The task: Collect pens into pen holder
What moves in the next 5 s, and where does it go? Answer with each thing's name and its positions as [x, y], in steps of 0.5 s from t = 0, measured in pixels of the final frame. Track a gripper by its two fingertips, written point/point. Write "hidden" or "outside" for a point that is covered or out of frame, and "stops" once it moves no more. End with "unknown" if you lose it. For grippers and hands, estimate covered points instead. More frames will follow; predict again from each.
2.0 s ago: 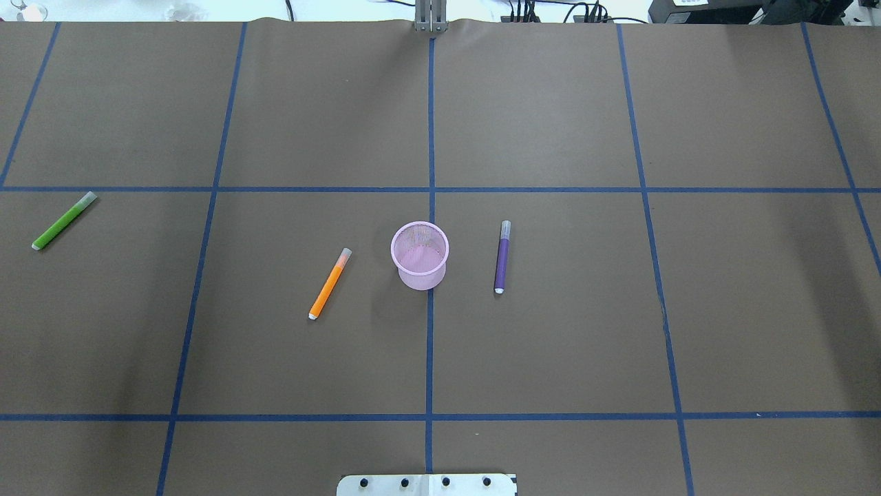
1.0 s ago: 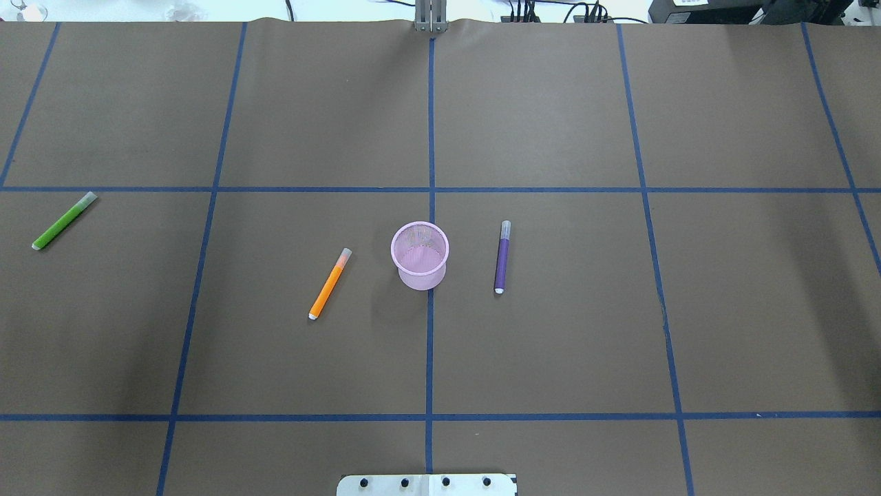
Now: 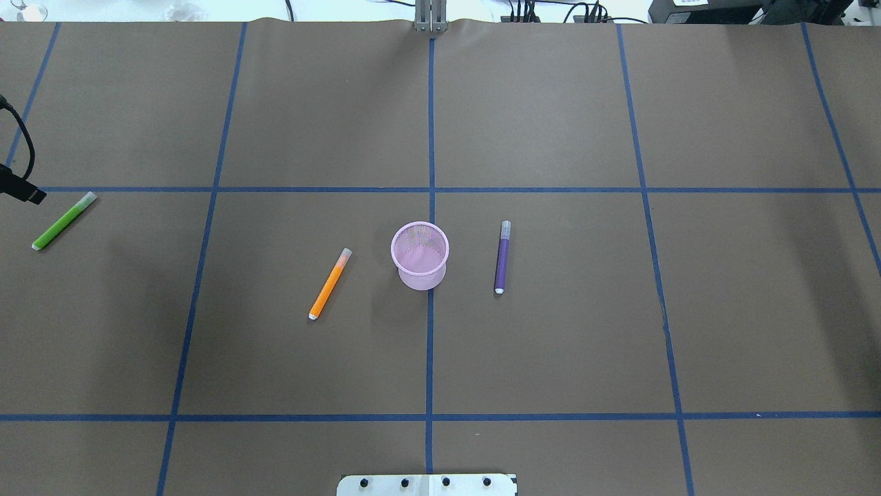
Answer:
green pen: [65, 222] [65, 222] [65, 222] [65, 222] [65, 222] [65, 222] [65, 222] [65, 222] [67, 224] [65, 187] [78, 141]
robot's left gripper: [0, 174]/[41, 199] [33, 173]/[72, 197] [56, 189]/[92, 211] [61, 199]/[96, 221] [59, 203]/[94, 224] [63, 208]/[91, 225] [66, 209]/[90, 224] [71, 211]/[89, 222] [77, 213]/[84, 217] [69, 175]/[76, 179] [82, 129]/[91, 131]

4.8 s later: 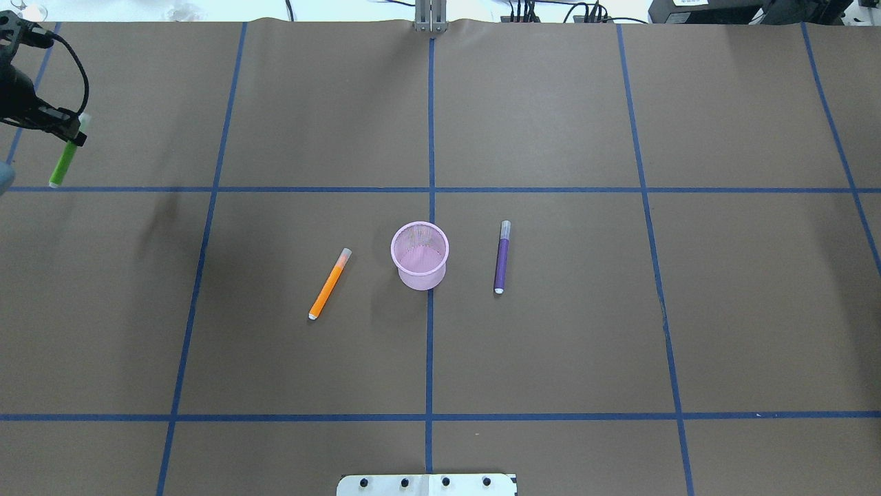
green pen: [70, 150] [93, 121] [100, 115] [105, 113] [109, 111] [111, 108] [113, 106] [140, 90] [196, 58] [256, 81] [318, 124]
robot's left gripper: [75, 142]/[83, 144] [97, 109]/[106, 109] [108, 99]/[117, 99] [112, 100]/[121, 100] [113, 99]/[122, 99] [113, 99]/[122, 99] [113, 98]/[122, 98] [127, 79]/[136, 79] [184, 40]/[194, 37] [296, 73]/[306, 70] [379, 140]/[389, 138]

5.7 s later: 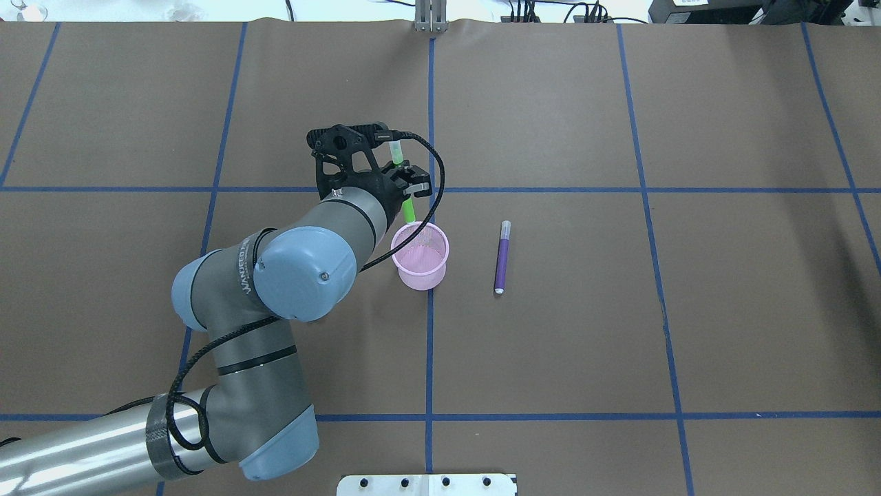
green pen: [403, 183] [411, 200] [416, 217] [419, 235] [420, 243] stops
yellow pen: hidden hidden hidden hidden hidden hidden hidden [814, 51] [752, 66] [702, 90] [662, 113]
robot's left gripper: [397, 167]/[407, 166] [405, 181]/[416, 181] [414, 199]/[424, 200] [419, 207]/[430, 209] [405, 206]/[459, 214] [375, 174]/[430, 181] [332, 163]/[385, 176] [318, 171]/[369, 188] [311, 181]/[360, 199] [309, 211]/[353, 232] [313, 238]/[356, 258]
robot's right gripper: outside outside outside outside outside outside outside [826, 9]/[833, 11] [756, 33]/[762, 33] [704, 60]/[710, 57] [663, 85]/[669, 82]

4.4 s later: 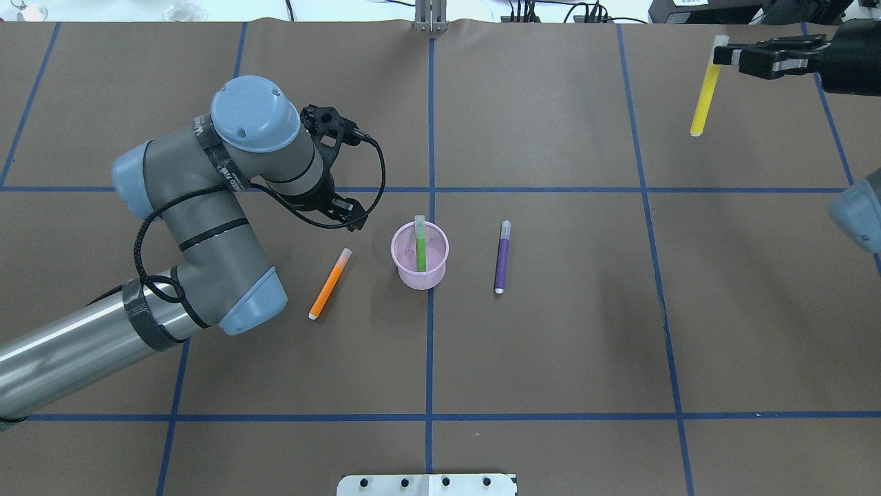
orange pen: [330, 284] [330, 284] [330, 284] [330, 284] [330, 284] [331, 284] [332, 284] [334, 246] [330, 202] [325, 154] [324, 129]
yellow pen: [709, 85] [668, 110] [651, 122] [639, 124] [635, 123] [635, 123] [634, 123] [603, 128] [526, 147] [453, 168] [425, 202]
robot's left gripper: [309, 205]/[354, 225] [313, 235]/[355, 256] [319, 251]/[359, 269] [321, 256]/[353, 271] [327, 265]/[351, 276] [330, 269]/[350, 278] [338, 271]/[346, 274] [338, 230]/[347, 232] [330, 192]/[340, 194] [325, 136]/[335, 137] [321, 112]/[332, 112]
robot's right gripper: [713, 56]/[718, 54] [668, 82]/[673, 80] [652, 94]/[657, 91] [637, 95]/[642, 93] [636, 95]/[641, 92] [635, 95]/[640, 92] [634, 95]/[640, 92] [605, 99]/[610, 96] [522, 116]/[528, 113] [451, 140]/[458, 137] [420, 178]/[427, 175]

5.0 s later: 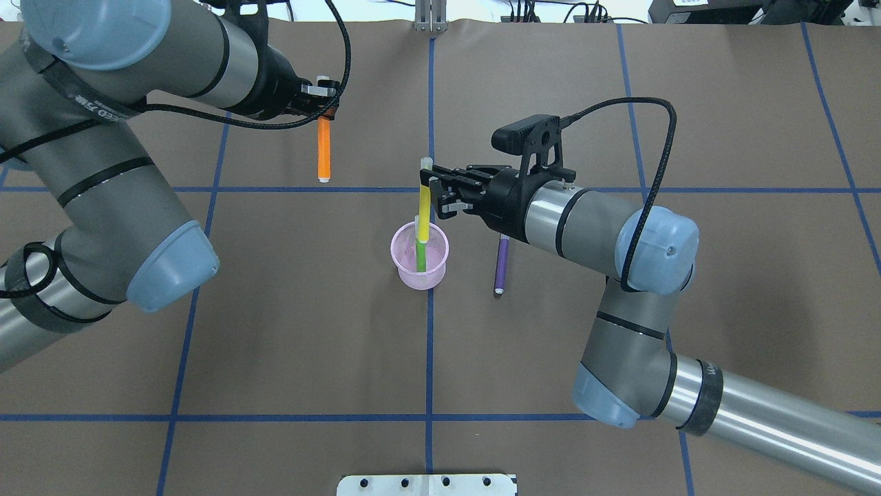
orange pen: [324, 130] [324, 126] [319, 115] [318, 94] [328, 83] [356, 123] [376, 158] [391, 188] [404, 207] [415, 214] [419, 236]
yellow pen: [425, 201] [422, 224] [415, 237] [412, 244] stops
robot's left gripper: [321, 112]/[332, 112] [321, 108]/[331, 108] [319, 107]/[330, 107] [310, 68]/[321, 68] [321, 63]/[332, 62] [352, 108]/[363, 108] [370, 146]/[381, 146] [386, 176]/[396, 178] [398, 192]/[409, 194] [409, 199]/[419, 201] [412, 203]/[431, 206]
robot's right gripper: [420, 176]/[428, 173] [416, 204]/[423, 200] [403, 209]/[431, 197] [408, 203]/[458, 185] [467, 193]/[519, 186] [510, 213]/[564, 220] [517, 237]/[570, 246] [516, 247]/[568, 255] [507, 251]/[559, 260] [499, 250]/[551, 261] [498, 254]/[549, 264]

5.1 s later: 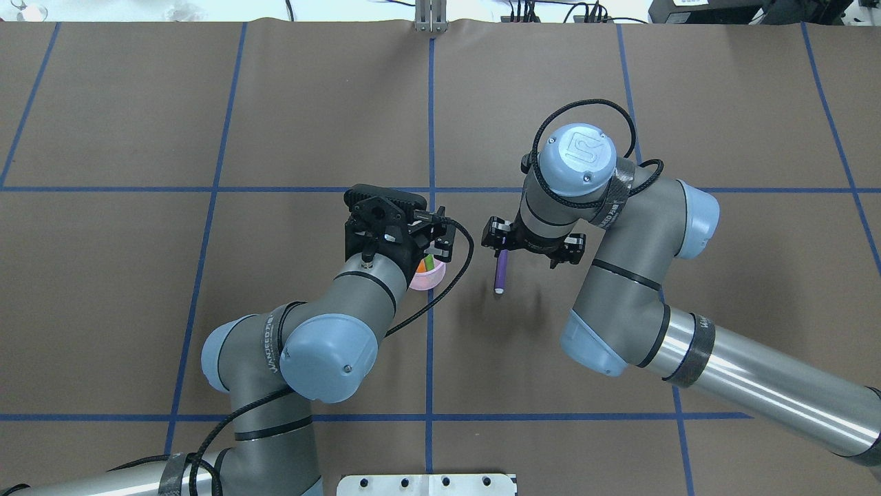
purple pen: [502, 258] [502, 258] [502, 258] [502, 258] [502, 258] [502, 258] [501, 258] [499, 258] [493, 236] [484, 201] [474, 165]
robot's left gripper: [404, 202]/[438, 209] [389, 201]/[446, 213] [372, 199]/[431, 212] [347, 204]/[405, 219] [330, 205]/[388, 222] [327, 205]/[385, 222] [327, 205]/[385, 222] [327, 205]/[385, 222] [327, 205]/[384, 222] [309, 191]/[367, 207] [259, 158]/[316, 174]
robot's right gripper: [497, 255]/[548, 265] [488, 251]/[538, 262] [484, 241]/[532, 252] [480, 234]/[527, 245] [474, 231]/[515, 241] [477, 232]/[516, 242] [481, 234]/[517, 243] [494, 240]/[505, 243] [496, 236]/[505, 238] [500, 213]/[510, 216] [473, 145]/[482, 148]

